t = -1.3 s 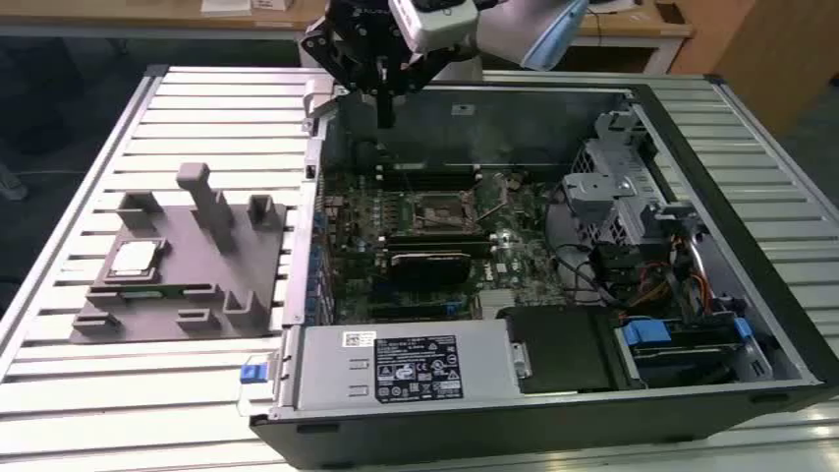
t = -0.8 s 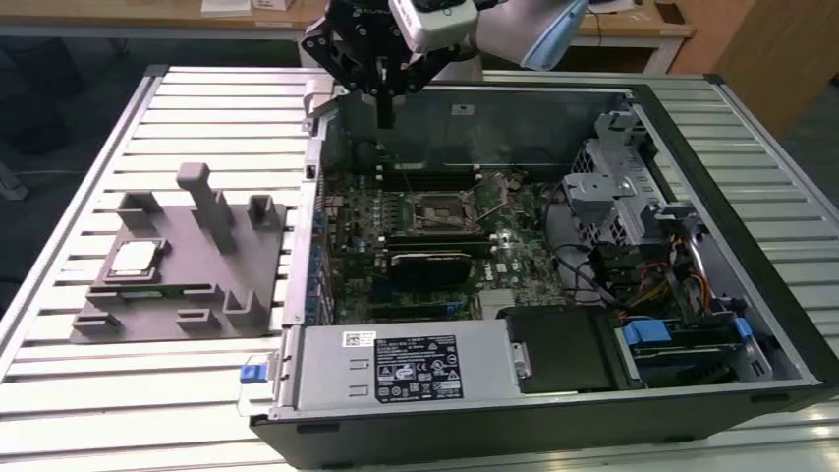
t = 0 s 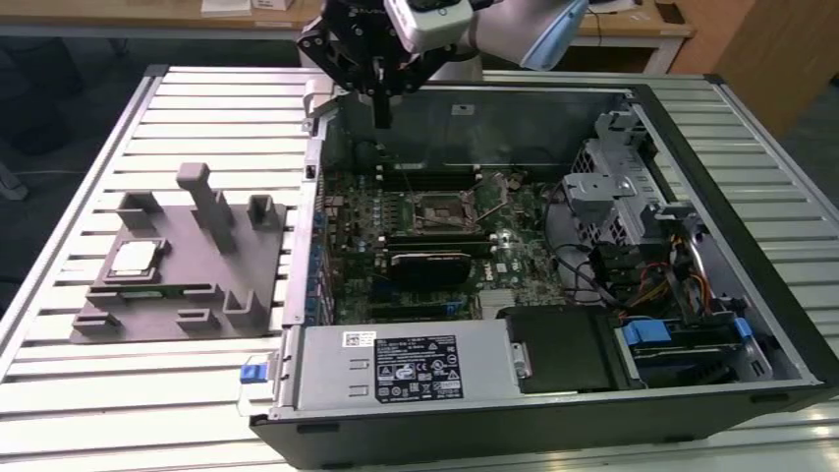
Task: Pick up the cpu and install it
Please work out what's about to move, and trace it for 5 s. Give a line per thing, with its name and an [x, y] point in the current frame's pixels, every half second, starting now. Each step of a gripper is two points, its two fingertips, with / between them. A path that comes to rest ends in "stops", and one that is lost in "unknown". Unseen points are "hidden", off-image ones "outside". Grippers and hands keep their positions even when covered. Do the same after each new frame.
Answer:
gripper: [384, 123]/[383, 123] [379, 123]/[378, 123] [374, 123]/[373, 123] [368, 123]/[368, 123] [363, 123]/[362, 123] [357, 123]/[357, 123] [352, 123]/[351, 123] [347, 123]/[347, 123] [342, 123]/[342, 123] [338, 123]/[337, 123] [333, 123]/[332, 123]

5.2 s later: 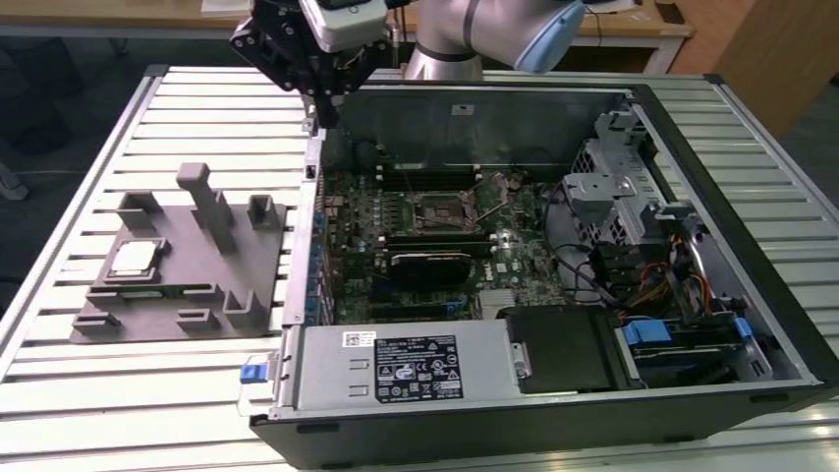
gripper: [330, 123]/[330, 123] [323, 123]/[322, 123] [316, 123]/[315, 123] [309, 123]/[309, 123] [302, 123]/[302, 123] [292, 123]/[292, 123] [283, 123]/[282, 123] [274, 123]/[273, 123] [264, 124]/[263, 124] [254, 124]/[254, 124] [244, 124]/[244, 124]

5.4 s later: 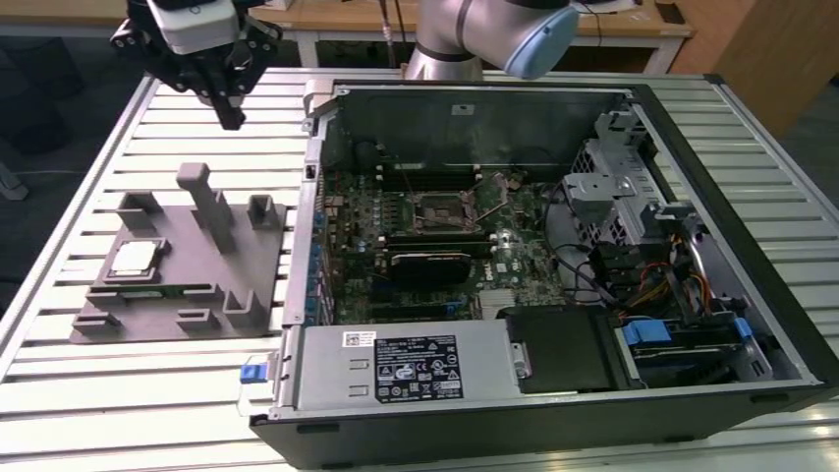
gripper: [236, 124]/[235, 124] [226, 124]/[225, 124] [216, 124]/[216, 124] [206, 124]/[205, 124] [194, 125]/[194, 125] [182, 126]/[182, 126] [172, 129]/[172, 129] [165, 134]/[164, 134] [156, 137]/[155, 137] [147, 140]/[146, 140] [138, 144]/[138, 144]

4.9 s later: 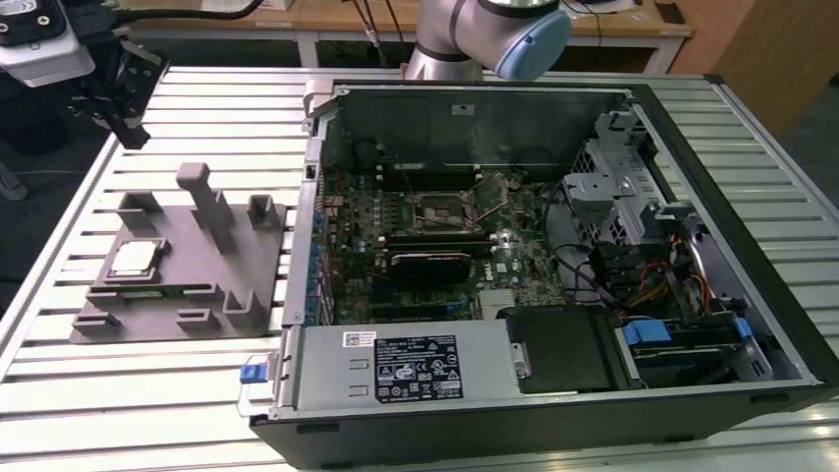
gripper: [140, 143]/[139, 143] [133, 147]/[132, 147] [130, 154]/[129, 154] [126, 159]/[125, 159] [123, 163]/[122, 163] [125, 167]/[124, 167] [127, 171]/[127, 171] [128, 175]/[128, 175] stops

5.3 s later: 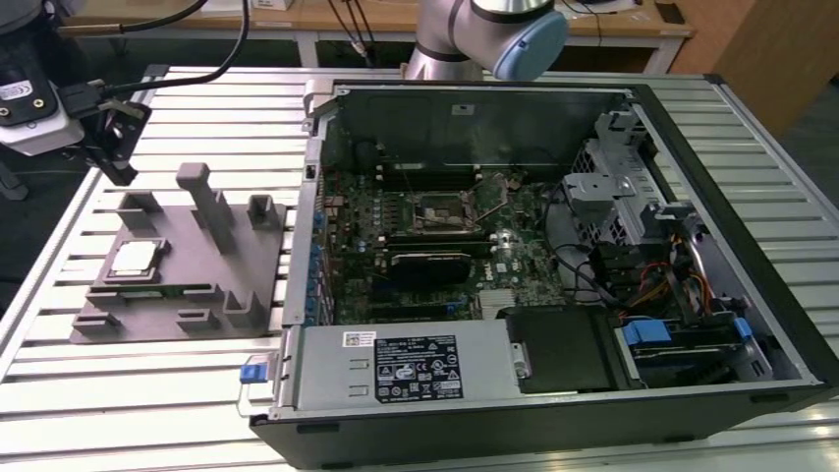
gripper: [129, 179]/[128, 179] [128, 180]/[128, 180] [128, 181]/[127, 181] [128, 183]/[127, 183] [128, 184]/[127, 184] [128, 187]/[128, 187] [128, 189]/[127, 189] [127, 191]/[126, 191] [126, 193]/[125, 193] stops

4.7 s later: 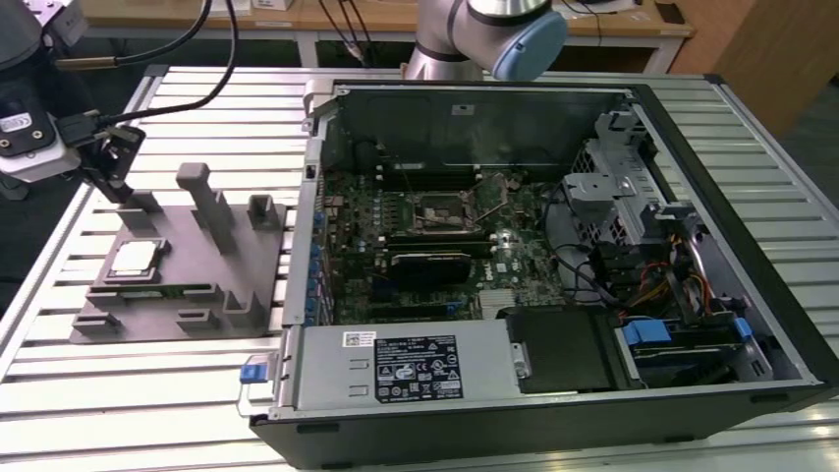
gripper: [125, 196]/[124, 196] [123, 200]/[122, 200] [121, 203]/[120, 203] [119, 206]/[119, 206] [119, 209]/[118, 208] [119, 212]/[118, 212] [117, 217]/[117, 217] [117, 224]/[116, 224] [117, 234]/[117, 234] [120, 240]/[119, 240] [124, 245]/[123, 245]

